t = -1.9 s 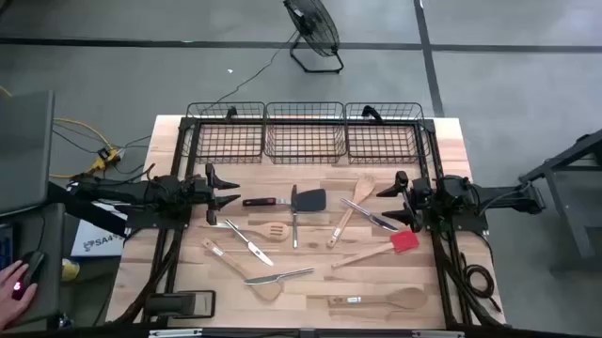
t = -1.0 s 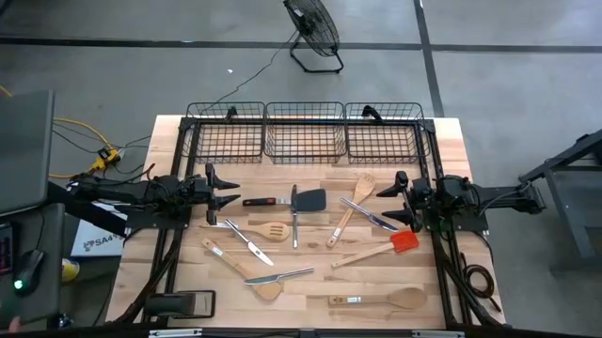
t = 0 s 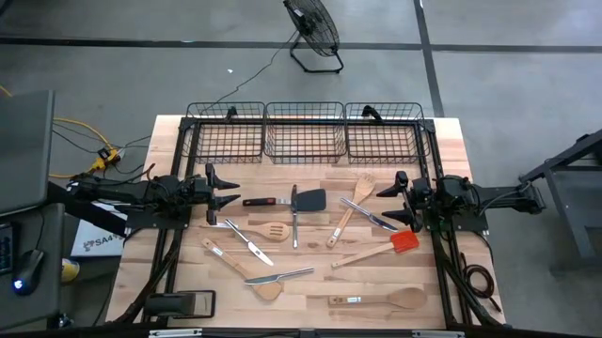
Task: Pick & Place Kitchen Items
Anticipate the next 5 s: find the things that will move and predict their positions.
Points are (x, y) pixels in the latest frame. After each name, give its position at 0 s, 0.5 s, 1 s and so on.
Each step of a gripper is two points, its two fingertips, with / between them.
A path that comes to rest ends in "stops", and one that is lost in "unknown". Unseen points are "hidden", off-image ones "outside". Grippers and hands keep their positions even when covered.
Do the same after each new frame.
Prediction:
robot's right gripper: (381, 213)/(376, 196) (381, 213)/(376, 196) (381, 212)/(376, 196) (381, 209)/(376, 193) (382, 185)/(380, 175) (386, 165)/(390, 159) (373, 171)/(381, 164) (365, 196)/(371, 184) (370, 232)/(374, 218) (383, 256)/(386, 239) (386, 258)/(386, 240)

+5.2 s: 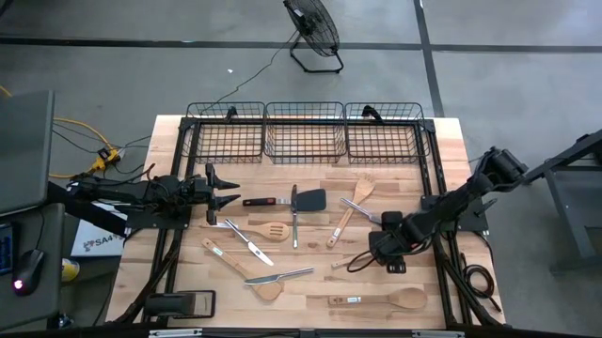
red spatula with wooden handle: (378, 251) (378, 251) (378, 251) (378, 251) (380, 252) (381, 253) (377, 253) (365, 244) (366, 219) (380, 180) (383, 145)
robot's right gripper: (385, 255)/(384, 237) (385, 254)/(382, 236) (384, 255)/(380, 237) (382, 258)/(378, 240) (383, 256)/(380, 247) (382, 254)/(381, 250) (376, 253)/(375, 249) (357, 247)/(357, 243) (365, 210)/(366, 206) (380, 174)/(381, 171) (388, 144)/(390, 141)

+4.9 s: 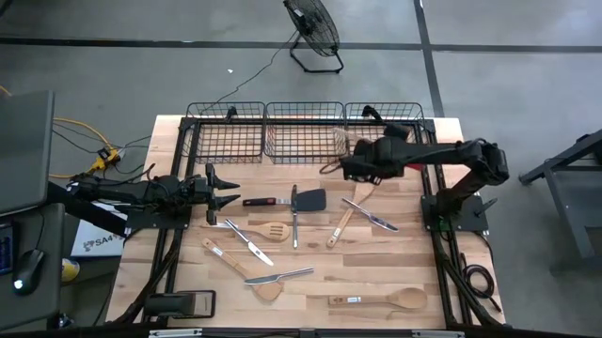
red spatula with wooden handle: (381, 149) (391, 128) (396, 114) (399, 107) (401, 113) (400, 117) (398, 122) (393, 130) (387, 132) stops
robot's right gripper: (385, 148)/(387, 144) (395, 132)/(398, 129) (397, 113)/(400, 111) (400, 110)/(404, 109) (403, 113)/(406, 112) (404, 120)/(407, 118) (396, 123)/(400, 121) (392, 133)/(395, 131) (386, 133)/(388, 130) (391, 135)/(393, 132) (390, 136)/(394, 132)

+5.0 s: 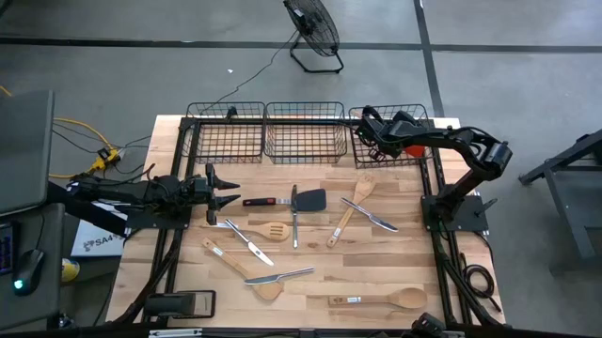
robot's right gripper: (390, 136)/(394, 132) (390, 142)/(395, 137) (388, 144)/(396, 138) (380, 132)/(389, 127) (368, 144)/(376, 138) (362, 168)/(368, 161) (360, 190)/(366, 182) (360, 212)/(365, 203) (364, 215)/(371, 208) stops

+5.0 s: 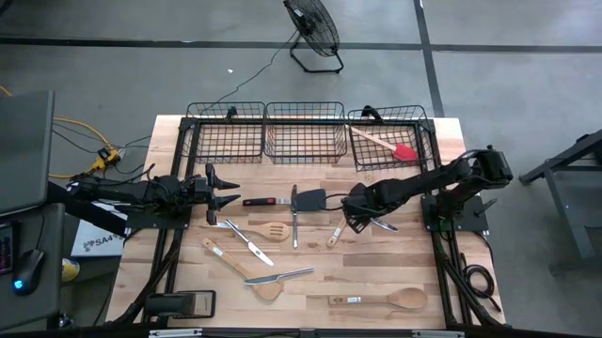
metal butter knife: (370, 215) (370, 216) (370, 217) (369, 219) (368, 221) (367, 220) (364, 217) (352, 207) (327, 202) (313, 190) (310, 186)
robot's right gripper: (363, 214)/(370, 206) (363, 214)/(370, 206) (361, 216)/(368, 208) (363, 218)/(369, 210) (366, 214)/(368, 212) (366, 214)/(367, 213) (362, 210)/(363, 209) (350, 206)/(351, 205) (323, 200)/(324, 199) (309, 186)/(310, 185) (306, 180)/(307, 179)

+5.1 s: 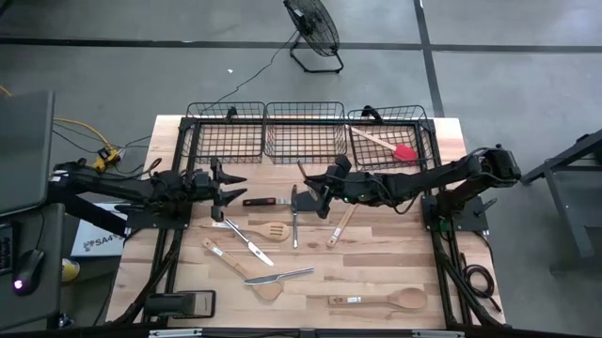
metal butter knife: (309, 185) (309, 185) (308, 186) (307, 185) (304, 186) (304, 186) (304, 186) (303, 185) (299, 174) (295, 157) (293, 146)
robot's left gripper: (248, 180)/(248, 189) (260, 175)/(259, 184) (284, 173)/(282, 183) (297, 163)/(295, 177) (300, 159)/(298, 176) (300, 165)/(298, 173) (299, 168)/(299, 171) (299, 171)/(299, 174) (300, 157)/(300, 160) (300, 130)/(301, 132) (300, 131)/(301, 134)
robot's right gripper: (306, 180)/(307, 179) (306, 180)/(307, 178) (304, 179)/(305, 178) (304, 181)/(304, 179) (300, 183)/(300, 181) (299, 182)/(300, 181) (299, 182)/(300, 181) (298, 186)/(302, 177) (316, 184)/(320, 176) (328, 181)/(333, 174) (329, 182)/(334, 175)

